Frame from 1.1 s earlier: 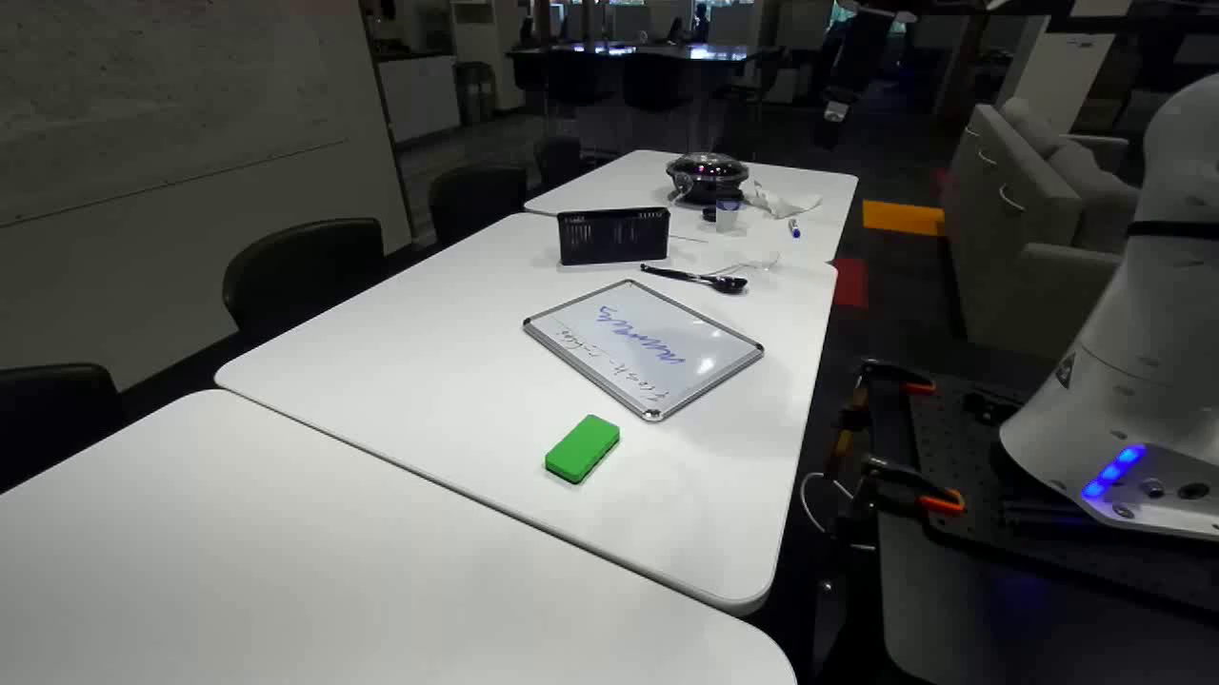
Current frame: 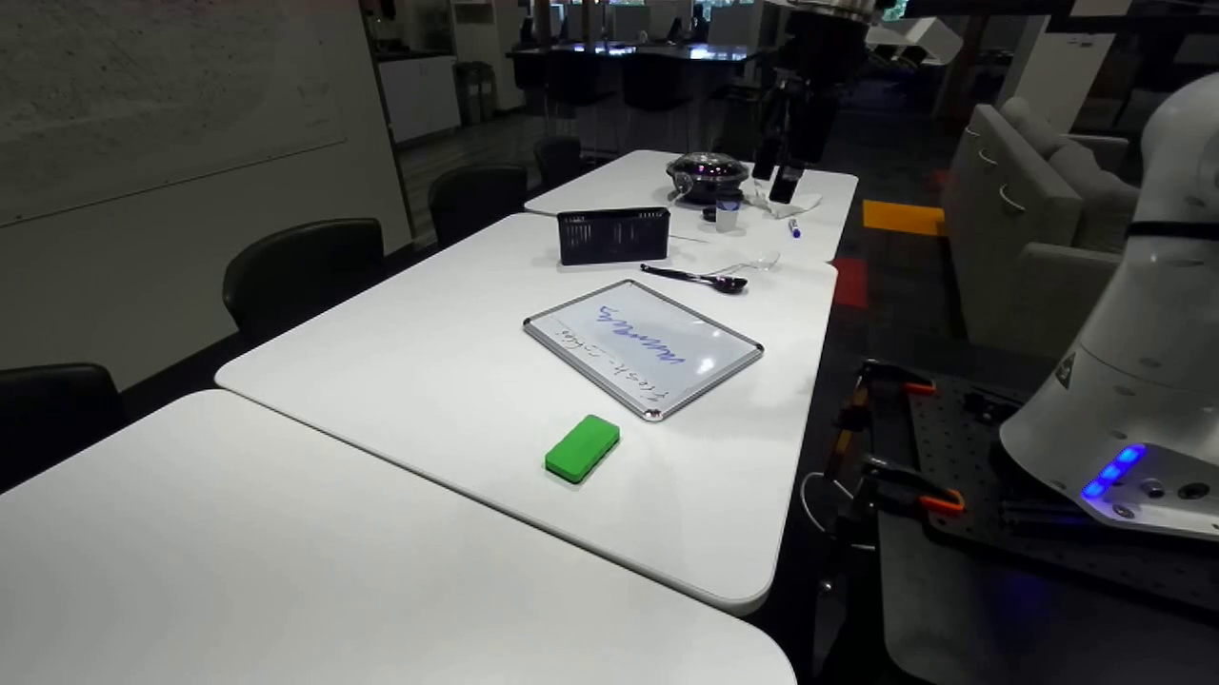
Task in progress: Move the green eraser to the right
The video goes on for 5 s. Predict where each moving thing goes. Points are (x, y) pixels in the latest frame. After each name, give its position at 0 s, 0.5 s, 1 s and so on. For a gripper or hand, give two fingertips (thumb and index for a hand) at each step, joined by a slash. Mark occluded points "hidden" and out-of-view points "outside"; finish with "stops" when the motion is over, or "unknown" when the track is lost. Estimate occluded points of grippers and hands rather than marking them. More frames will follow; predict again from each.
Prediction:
green eraser: (583, 449) (583, 449) (583, 449) (583, 449) (583, 449) (583, 449) (583, 449) (580, 449) (575, 449) (594, 399) (650, 333)
gripper: (759, 179)/(777, 200) (705, 201)/(722, 229) (679, 232)/(707, 260) (603, 330)/(653, 366) (581, 364)/(632, 394) (581, 373)/(632, 402) (574, 400)/(626, 431) (565, 420)/(613, 450) (566, 434)/(597, 453) (570, 410)/(597, 432) (648, 309)/(665, 333)

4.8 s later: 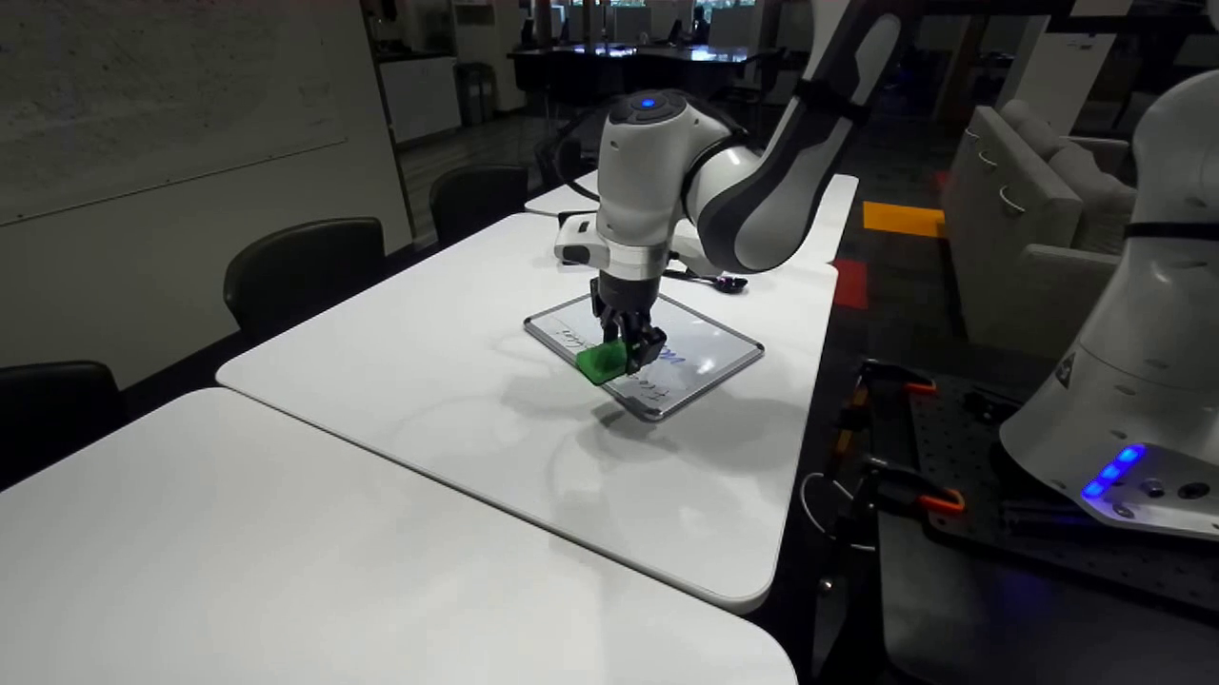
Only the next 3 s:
green eraser: (611, 358) (709, 296) (773, 259) (780, 267) (771, 277) (761, 292) (756, 304)
human hand: outside outside outside outside (259, 221)/(253, 232) (365, 177)/(359, 186) (470, 133)/(465, 141)
gripper: (609, 348)/(630, 371) (713, 267)/(723, 290) (783, 248)/(783, 269) (785, 259)/(784, 278) (778, 267)/(777, 285) (764, 282)/(764, 301) (749, 259)/(750, 290)

